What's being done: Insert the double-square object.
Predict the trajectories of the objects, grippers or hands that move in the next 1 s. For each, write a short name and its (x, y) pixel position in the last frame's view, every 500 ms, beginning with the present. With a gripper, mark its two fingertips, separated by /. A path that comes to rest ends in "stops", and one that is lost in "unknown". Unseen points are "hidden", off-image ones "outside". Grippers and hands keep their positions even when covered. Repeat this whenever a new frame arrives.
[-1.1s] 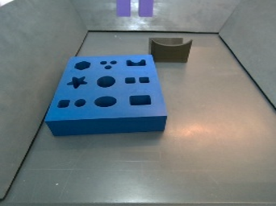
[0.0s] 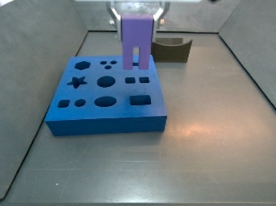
purple double-square peg: (137, 41) (139, 55) (138, 65)
robot gripper: (120, 41)/(154, 42) (124, 55)/(154, 56) (124, 64)/(153, 65)

